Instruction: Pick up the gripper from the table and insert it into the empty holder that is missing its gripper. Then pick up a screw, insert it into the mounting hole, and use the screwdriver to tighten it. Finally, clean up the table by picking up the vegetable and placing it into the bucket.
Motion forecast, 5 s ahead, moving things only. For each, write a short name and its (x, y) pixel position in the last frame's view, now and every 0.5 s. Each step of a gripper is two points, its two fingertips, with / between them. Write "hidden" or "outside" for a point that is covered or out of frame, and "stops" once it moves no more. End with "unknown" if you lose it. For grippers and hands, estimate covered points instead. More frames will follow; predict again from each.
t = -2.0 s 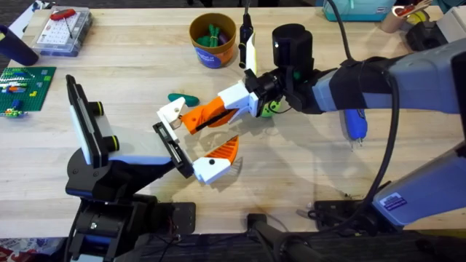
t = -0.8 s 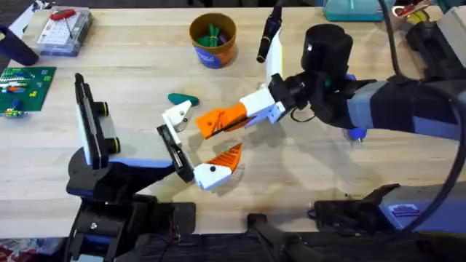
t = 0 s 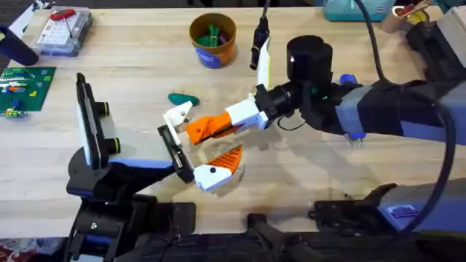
orange gripper finger: (207, 127) (205, 123) (205, 122) (203, 121) (202, 120) (201, 119) (199, 118) (197, 116) stops
robot's right gripper: (214, 132)/(214, 132) (212, 127)/(212, 127) (211, 125)/(211, 125) (210, 123)/(210, 123) (208, 120)/(208, 120) (208, 120)/(208, 120) (206, 118)/(206, 118) (204, 117)/(204, 117) (197, 115)/(197, 115) stops

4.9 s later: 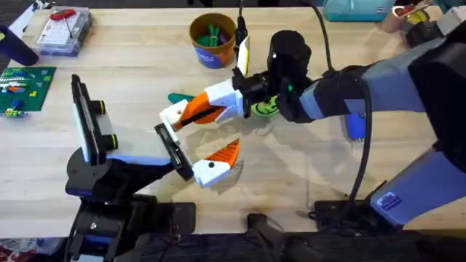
robot's right gripper: (194, 115)/(194, 115) (190, 111)/(195, 121) (183, 110)/(196, 132) (199, 91)/(209, 115) (200, 98)/(208, 115) (204, 110)/(205, 112) stops

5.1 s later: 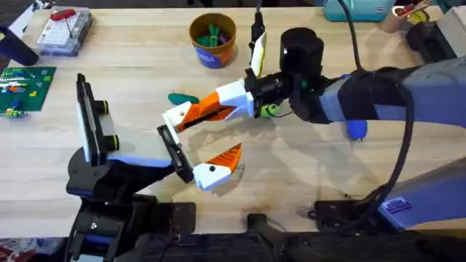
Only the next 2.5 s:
robot's right gripper: (204, 112)/(204, 112) (202, 110)/(202, 110) (201, 109)/(203, 112) (195, 100)/(207, 120) (215, 70)/(222, 93) (265, 72)/(286, 89)

